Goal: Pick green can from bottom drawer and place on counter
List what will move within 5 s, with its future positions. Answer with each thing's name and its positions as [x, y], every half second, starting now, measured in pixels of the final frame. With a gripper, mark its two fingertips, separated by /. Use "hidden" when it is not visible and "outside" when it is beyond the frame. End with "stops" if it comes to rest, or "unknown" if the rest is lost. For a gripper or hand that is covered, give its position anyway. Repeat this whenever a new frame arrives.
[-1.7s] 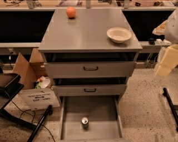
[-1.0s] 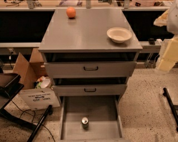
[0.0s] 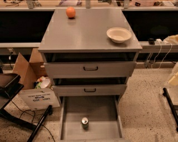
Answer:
robot gripper: [167, 84]/[164, 40] [165, 88]/[163, 46] [163, 92]/[162, 51] [158, 99]/[159, 60] [138, 119]/[146, 85] [125, 124]/[136, 95] [119, 126]/[130, 99] [113, 124]/[124, 98] [102, 125]/[112, 101] [93, 127]/[102, 105] [88, 128]/[97, 106]

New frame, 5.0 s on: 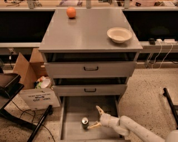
green can: [85, 123] [85, 123] [85, 123] [85, 122] [86, 121] [89, 120] [92, 118] [101, 112] [98, 118] [90, 102] [84, 88]
robot gripper: [88, 128]/[97, 106] [84, 129]/[93, 108] [82, 131]/[90, 111] [81, 126]/[86, 114] [83, 123]/[87, 114] [85, 122]/[89, 113] [88, 120]/[92, 111] [96, 113]/[103, 104] [92, 118]/[101, 107] [82, 102]/[92, 89] [74, 88]/[85, 75]

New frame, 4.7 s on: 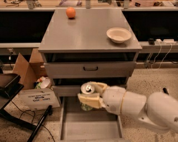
green can: [87, 97] [82, 84] [77, 72] [75, 57] [81, 40] [84, 16] [83, 5] [81, 5] [84, 14] [86, 22] [86, 22]
robot gripper: [78, 97]/[89, 83] [72, 84]/[84, 70] [66, 71]/[78, 58] [64, 56]/[76, 43] [71, 36]/[82, 25] [76, 10]/[85, 6] [76, 1]/[84, 0] [75, 0]/[82, 0] [77, 9]/[85, 6] [80, 17]/[87, 12] [79, 17]/[86, 12]

